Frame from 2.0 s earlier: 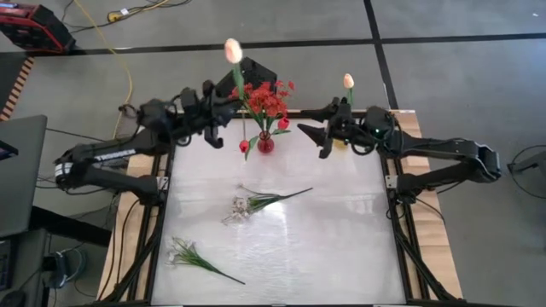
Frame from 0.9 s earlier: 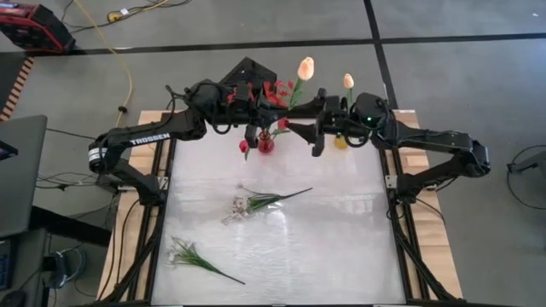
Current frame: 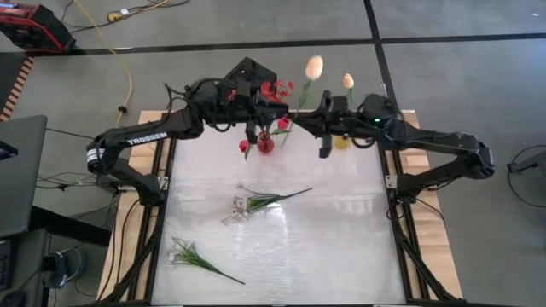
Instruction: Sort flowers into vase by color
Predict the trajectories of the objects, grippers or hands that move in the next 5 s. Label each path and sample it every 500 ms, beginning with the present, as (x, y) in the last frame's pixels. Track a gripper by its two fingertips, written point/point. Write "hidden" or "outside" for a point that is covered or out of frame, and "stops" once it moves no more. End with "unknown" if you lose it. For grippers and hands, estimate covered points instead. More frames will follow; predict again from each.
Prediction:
peach tulip: (305, 92) (337, 85) (353, 77) (364, 81) (365, 83) (364, 88) (354, 100) (347, 101) stops
robot's left gripper: (287, 107)/(287, 109) (260, 100)/(261, 109) (251, 112)/(253, 121) (251, 130)/(253, 138) (234, 127)/(237, 134) (227, 127)/(230, 131) (227, 128)/(230, 132) (228, 132)/(231, 137) (229, 148)/(232, 154) (228, 167)/(231, 173) (230, 173)/(233, 179)
robot's right gripper: (291, 118)/(291, 117) (330, 113)/(330, 113) (353, 99)/(353, 99) (355, 100)/(355, 100) (356, 99)/(356, 99) (357, 102)/(357, 102) (351, 108)/(355, 106) (354, 118)/(362, 113) (345, 144)/(349, 136) (315, 187)/(317, 177) (286, 208)/(286, 197)

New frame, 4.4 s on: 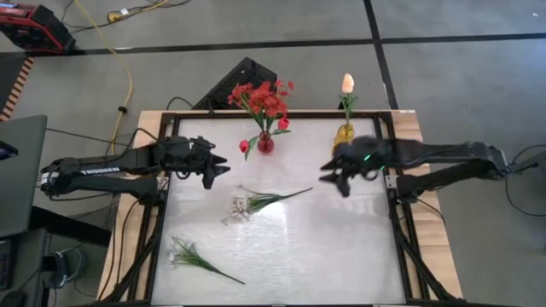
white flower bunch: (258, 203) (258, 203) (258, 203) (260, 205) (296, 176) (336, 136) (364, 103) (380, 80) (379, 77) stops
robot's left gripper: (227, 162)/(230, 169) (230, 173)/(233, 179) (230, 174)/(233, 180) (230, 170)/(233, 175) (230, 166)/(234, 170) (229, 157)/(233, 160) (230, 155)/(234, 157) (228, 151)/(232, 153) stops
robot's right gripper: (320, 178)/(322, 168) (291, 208)/(291, 197) (282, 203)/(284, 194) (290, 205)/(290, 205) (300, 191)/(300, 191) (343, 137)/(343, 137) (361, 119)/(361, 119) (364, 110)/(364, 110) (362, 105)/(362, 105) (359, 103)/(359, 103) (358, 103)/(358, 103)

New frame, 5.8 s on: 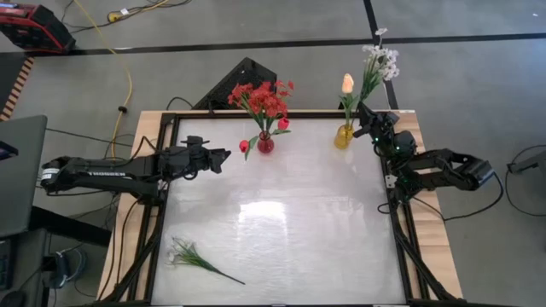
white flower bunch: (375, 73) (369, 76) (365, 79) (358, 91) (352, 101) stops
robot's left gripper: (226, 150)/(231, 152) (226, 150)/(231, 152) (228, 153)/(232, 155) (228, 154)/(233, 156) (230, 158)/(234, 161) (229, 158)/(233, 162) (232, 167)/(235, 173) (216, 226)/(213, 234) (209, 247)/(204, 256) (207, 241)/(204, 248) (231, 216)/(231, 216)
robot's right gripper: (358, 103)/(359, 103) (354, 106)/(354, 106) (353, 106)/(355, 105) (350, 109)/(355, 106) (345, 114)/(351, 108) (345, 114)/(352, 108) (355, 136)/(361, 128) (348, 167)/(349, 158) (336, 185)/(336, 175) (329, 195)/(329, 185) (319, 181)/(318, 169)

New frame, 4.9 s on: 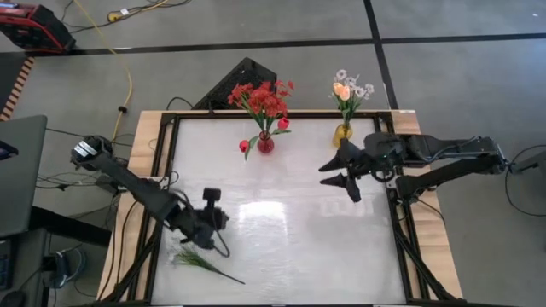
white flower bunch: (197, 259) (197, 259) (197, 259) (202, 250) (215, 227) (226, 218) (250, 216) (259, 218) (261, 214) (269, 205) (298, 175)
robot's left gripper: (228, 220)/(228, 220) (218, 240)/(216, 243) (208, 254)/(200, 270) (201, 257)/(198, 264) (223, 225)/(223, 226) (230, 217)/(230, 217) (256, 214)/(256, 214) (268, 212)/(268, 212) (270, 208)/(270, 208) (271, 204)/(271, 204) (271, 192)/(274, 197)
robot's right gripper: (321, 184)/(320, 173) (317, 183)/(316, 171) (312, 190)/(311, 178) (308, 183)/(307, 171) (304, 181)/(301, 167) (295, 196)/(292, 184) (292, 200)/(288, 189) (287, 193)/(284, 184) (289, 194)/(286, 184) (282, 194)/(279, 187) (295, 195)/(295, 194)

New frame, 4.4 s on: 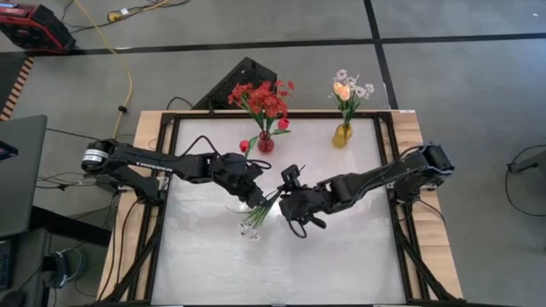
white flower bunch: (263, 211) (292, 181) (321, 151) (334, 134) (324, 136) (313, 138) (299, 138) (289, 134) (294, 125) (299, 116) (323, 118)
robot's left gripper: (270, 205)/(270, 205) (271, 197)/(273, 200) (264, 172)/(264, 181) (262, 168)/(263, 178) (265, 168)/(264, 179) (282, 156)/(282, 172) (285, 154)/(284, 169) (279, 163)/(279, 163) (273, 160)/(273, 160) (271, 159)/(271, 159) (270, 157)/(271, 162)
robot's right gripper: (282, 195)/(279, 187) (288, 192)/(288, 191) (311, 189)/(311, 188) (348, 128)/(348, 127) (355, 122)/(355, 121) (326, 149)/(326, 148) (284, 153)/(284, 152) (280, 155)/(280, 152) (273, 160)/(272, 150) (270, 160)/(270, 150) (285, 144)/(285, 143)

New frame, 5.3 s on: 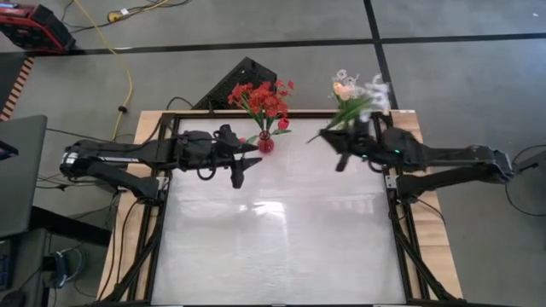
white flower bunch: (357, 107) (378, 111) (379, 106) (376, 102) (366, 102) (361, 106) stops
robot's left gripper: (259, 148)/(262, 158) (258, 155)/(260, 166) (257, 152)/(260, 163) (257, 154)/(260, 164) (256, 160)/(259, 170) (256, 159)/(259, 169) (256, 159)/(259, 169) (254, 162)/(257, 172) (256, 160)/(258, 171) (248, 158)/(249, 167) (232, 161)/(232, 161)
robot's right gripper: (315, 133)/(315, 132) (349, 127)/(350, 127) (359, 123)/(360, 123) (356, 117)/(357, 117) (350, 120)/(351, 120) (346, 124)/(349, 123) (343, 137)/(354, 132) (347, 162)/(353, 155) (327, 182)/(324, 172) (306, 190)/(303, 180) (309, 169)/(309, 169)

